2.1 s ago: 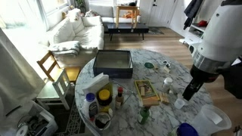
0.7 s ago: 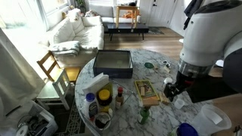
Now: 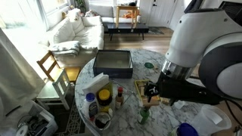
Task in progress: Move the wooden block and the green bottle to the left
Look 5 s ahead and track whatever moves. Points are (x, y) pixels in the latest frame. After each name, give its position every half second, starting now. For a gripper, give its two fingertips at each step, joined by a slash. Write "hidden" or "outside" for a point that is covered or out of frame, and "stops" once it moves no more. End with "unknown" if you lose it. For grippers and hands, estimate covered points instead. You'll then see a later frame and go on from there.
wooden block: (150, 102) (150, 102) (150, 102) (150, 102) (150, 102) (150, 102) (150, 102) (150, 102) (150, 102) (144, 96) (132, 90)
gripper: (169, 103)/(149, 101) (164, 102)/(145, 99) (163, 101)/(144, 99) (162, 101)/(144, 101) (162, 103)/(145, 104) (161, 102)/(144, 104) (160, 103)/(143, 104) (158, 101)/(141, 103) (157, 102)/(142, 103) (152, 96)/(137, 98) (138, 89)/(124, 91)

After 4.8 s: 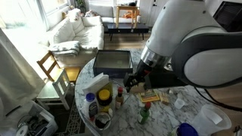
wooden block: (137, 89) (126, 91) (123, 86) stops
gripper: (143, 89)/(128, 90) (133, 91)/(119, 94) (129, 85)/(115, 87) (129, 86)/(115, 88) (128, 85)/(115, 88) (127, 85)/(114, 87) (127, 85)/(114, 88) (128, 84)/(114, 88) (129, 84)/(114, 87) (129, 82)/(114, 86) (130, 77)/(114, 80)

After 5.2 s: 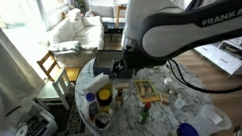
green bottle with red cap: (144, 114) (144, 114) (144, 114) (144, 114) (144, 114) (144, 114) (144, 114) (144, 105) (142, 85) (140, 76) (135, 69)
gripper: (134, 74)/(118, 76) (154, 80)/(135, 83) (167, 99)/(149, 102) (163, 105)/(146, 106) (156, 108)/(145, 108) (156, 106)/(143, 106) (152, 107)/(146, 107) (151, 99)/(146, 100) (150, 72)/(145, 72) (148, 68)/(143, 68) (143, 57)/(139, 58)

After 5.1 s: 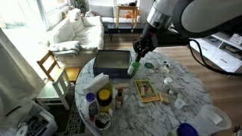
green bottle with red cap: (134, 68) (122, 68) (116, 70) (117, 70) (119, 71) (119, 73) (119, 74) (119, 77) (119, 79) (119, 81) (118, 83)
gripper: (142, 56)/(137, 56) (129, 57)/(124, 57) (124, 59)/(120, 60) (125, 56)/(121, 56) (127, 57)/(123, 58) (126, 59)/(123, 60) (126, 61)/(122, 62) (125, 63)/(122, 64) (124, 66)/(121, 67) (124, 68)/(121, 70) (123, 69)/(121, 71)

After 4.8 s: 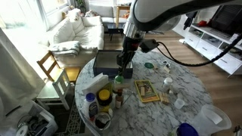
green bottle with red cap: (118, 83) (118, 84) (117, 84) (117, 85) (116, 87) (117, 88) (117, 87) (117, 87) (117, 88) (117, 90) (116, 91)
gripper: (124, 69)/(121, 71) (123, 70)/(120, 72) (123, 71)/(120, 73) (123, 73)/(120, 75) (123, 76)/(120, 78) (123, 77)/(120, 79) (123, 76)/(120, 79) (124, 76)/(121, 79) (124, 76)/(121, 79) (123, 80)/(120, 83) (121, 81)/(118, 84)

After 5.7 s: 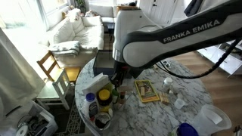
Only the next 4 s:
wooden block: (125, 89) (125, 89) (123, 96) (123, 100) stops
gripper: (120, 84)/(117, 87) (120, 84)/(116, 88) (119, 76)/(109, 84) (119, 73)/(108, 81) (126, 64)/(115, 71) (150, 63)/(137, 69) (164, 76)/(149, 81) (161, 84)/(145, 86) (157, 81)/(141, 81)

